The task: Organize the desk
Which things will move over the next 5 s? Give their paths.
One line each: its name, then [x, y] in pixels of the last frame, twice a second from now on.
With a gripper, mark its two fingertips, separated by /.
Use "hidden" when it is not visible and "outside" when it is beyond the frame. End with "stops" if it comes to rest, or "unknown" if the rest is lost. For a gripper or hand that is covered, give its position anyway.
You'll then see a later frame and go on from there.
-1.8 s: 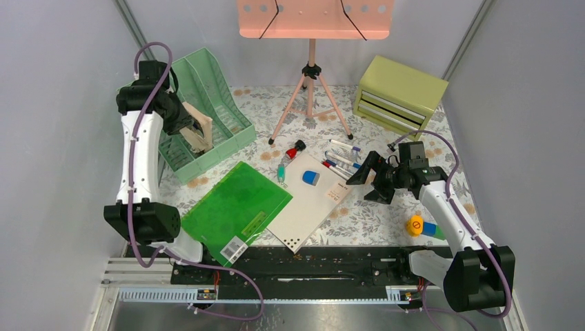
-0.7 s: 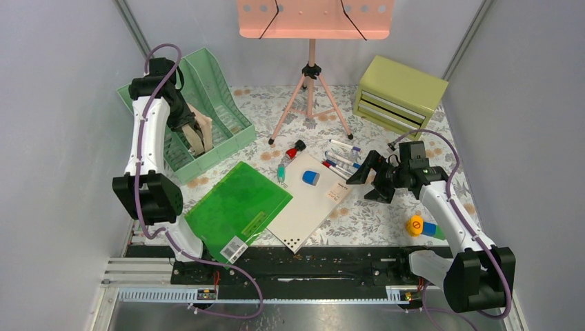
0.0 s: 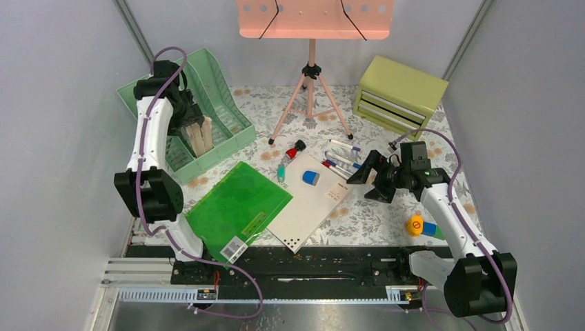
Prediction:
robot's left gripper: [181, 134]/[199, 126] [178, 134]/[199, 124] [186, 156]/[207, 144] [212, 200]/[229, 186] [225, 220]/[241, 202] [235, 224]/[253, 207] [228, 208]/[252, 198] [220, 190]/[243, 185] [217, 185]/[236, 184] [229, 198]/[247, 193] [230, 213]/[249, 201]
robot's right gripper: [347, 181]/[364, 195] [347, 182]/[363, 195] [347, 182]/[363, 195] [346, 185]/[362, 198] [346, 192]/[362, 206] [344, 193]/[360, 207] [333, 192]/[349, 206] [331, 190]/[346, 206] [331, 191]/[346, 206] [314, 182]/[331, 194] [290, 177]/[308, 184]

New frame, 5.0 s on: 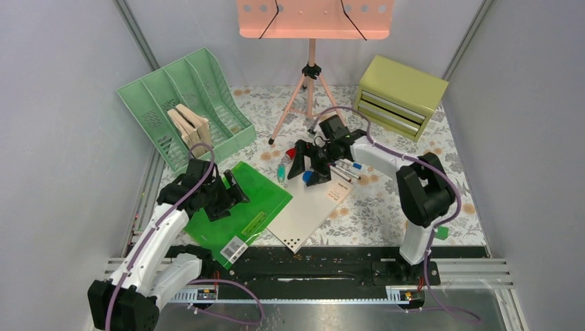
green plastic folder: [236, 213] [236, 213] [235, 214] [233, 213] [232, 212] [235, 211] [240, 209] [246, 206] [250, 193] [256, 177] [265, 163]
robot's left gripper: [230, 213]/[249, 201] [232, 214]/[250, 200] [233, 213]/[250, 201] [232, 215]/[250, 202] [232, 216]/[250, 203] [232, 218]/[250, 206] [232, 217]/[250, 206] [231, 216]/[250, 204] [227, 192]/[248, 184] [217, 152]/[243, 148] [231, 146]/[256, 148]
robot's right gripper: [288, 178]/[306, 184] [276, 185]/[292, 188] [272, 194]/[287, 196] [271, 188]/[282, 191] [272, 186]/[279, 188] [271, 177]/[274, 183] [280, 194]/[283, 202] [287, 208]/[293, 212] [286, 211]/[286, 211] [285, 185]/[285, 185] [291, 159]/[291, 159]

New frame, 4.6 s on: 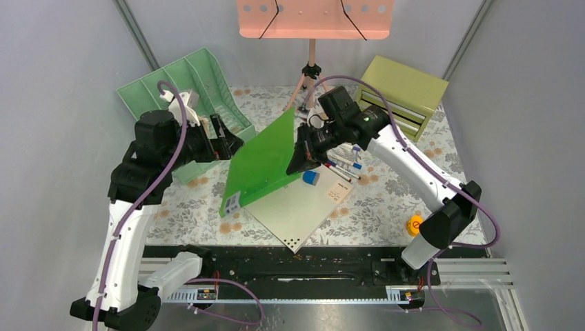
green plastic folder: [261, 165] [267, 162] [273, 158] [279, 154] [282, 167] [280, 168] [282, 161] [298, 160] [312, 167] [317, 173] [324, 179]
robot's left gripper: [217, 143]/[243, 141] [244, 150]/[268, 158] [275, 146]/[302, 168] [283, 154]/[304, 173] [289, 166]/[293, 169] [277, 165]/[278, 166] [267, 156]/[269, 157] [280, 155]/[281, 155] [292, 152]/[292, 152] [290, 158]/[290, 158] [291, 161]/[292, 161]
robot's right gripper: [287, 172]/[287, 172] [292, 157]/[292, 157] [297, 152]/[297, 152] [299, 152]/[299, 152] [297, 151]/[299, 153] [304, 134]/[316, 145] [333, 140]/[350, 149] [337, 156]/[353, 163] [344, 154]/[360, 161] [347, 149]/[358, 155] [344, 145]/[344, 148]

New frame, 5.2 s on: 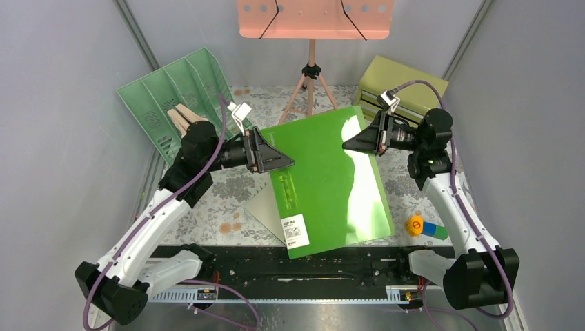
green plastic folder: [328, 181] [329, 179] [329, 177] [329, 179] [326, 179] [318, 172] [284, 160] [240, 143] [201, 121] [160, 111] [134, 109]
robot's left gripper: [287, 160]/[294, 160] [274, 145]/[285, 143] [286, 143]/[289, 142] [282, 147]/[286, 148] [282, 149]/[282, 149] [278, 145]/[278, 145] [252, 141]/[252, 141] [209, 137]/[210, 137] [175, 123]/[175, 123] [140, 121]/[141, 121] [124, 122]/[125, 122]
robot's right gripper: [343, 145]/[343, 145] [343, 144]/[343, 144] [342, 142]/[342, 142] [341, 144]/[341, 144] [341, 146]/[340, 147] [345, 127]/[349, 137] [355, 131]/[370, 144] [357, 135]/[374, 149] [357, 138]/[374, 151] [355, 142]/[371, 155] [354, 145]/[370, 159]

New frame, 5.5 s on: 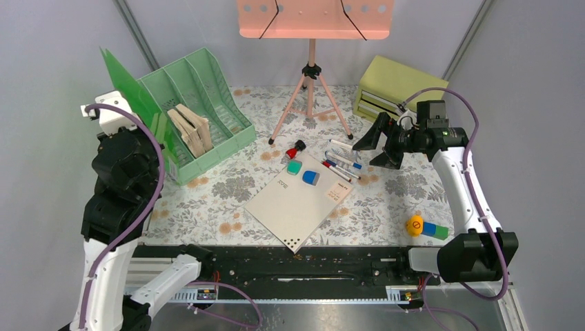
green plastic folder: [140, 112] [145, 111] [148, 110] [141, 111] [147, 112] [148, 113] [148, 114] [147, 115] [147, 116] [150, 117] [154, 121]
robot's left gripper: [136, 123]/[137, 123] [136, 118]/[137, 118] [147, 112]/[148, 112] [139, 115]/[140, 114] [146, 110]/[147, 109] [148, 109]/[148, 109] [149, 114]/[150, 114] [150, 111]/[151, 111] [146, 116]/[147, 116] [148, 119]/[149, 118] [127, 128]/[150, 116]

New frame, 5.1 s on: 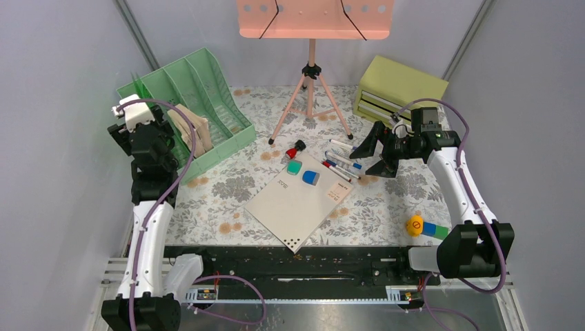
robot's left gripper: [126, 130]/[151, 118] [134, 145]/[164, 131] [155, 169]/[184, 155] [190, 180]/[215, 168] [215, 200]/[233, 185] [242, 206]/[263, 195] [254, 188]/[278, 182] [260, 195]/[281, 191] [276, 206]/[293, 202] [266, 197]/[282, 193] [258, 187]/[274, 185]
robot's right gripper: [351, 156]/[365, 171] [350, 157]/[365, 172] [350, 160]/[364, 175] [349, 171]/[363, 186] [349, 186]/[363, 204] [348, 194]/[362, 214] [346, 196]/[359, 215] [345, 201]/[356, 219] stops

